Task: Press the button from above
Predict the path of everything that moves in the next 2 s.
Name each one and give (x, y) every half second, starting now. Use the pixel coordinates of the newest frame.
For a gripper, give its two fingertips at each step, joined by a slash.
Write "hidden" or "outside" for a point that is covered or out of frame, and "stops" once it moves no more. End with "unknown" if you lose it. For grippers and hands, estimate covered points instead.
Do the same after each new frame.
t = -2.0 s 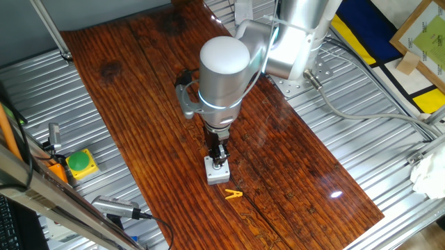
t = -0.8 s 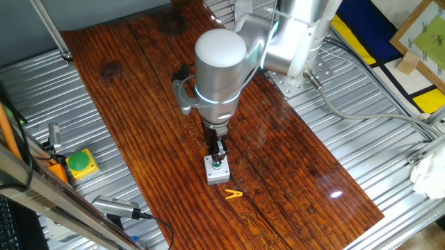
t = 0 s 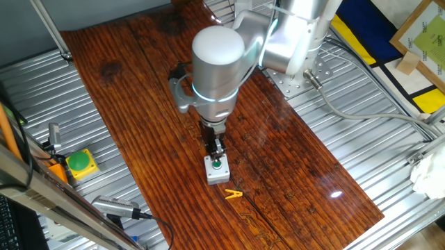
gripper: (212, 157)/(207, 147) (205, 153)/(200, 142) (197, 148)/(194, 142) (193, 144)/(190, 139) (191, 136)/(191, 136)

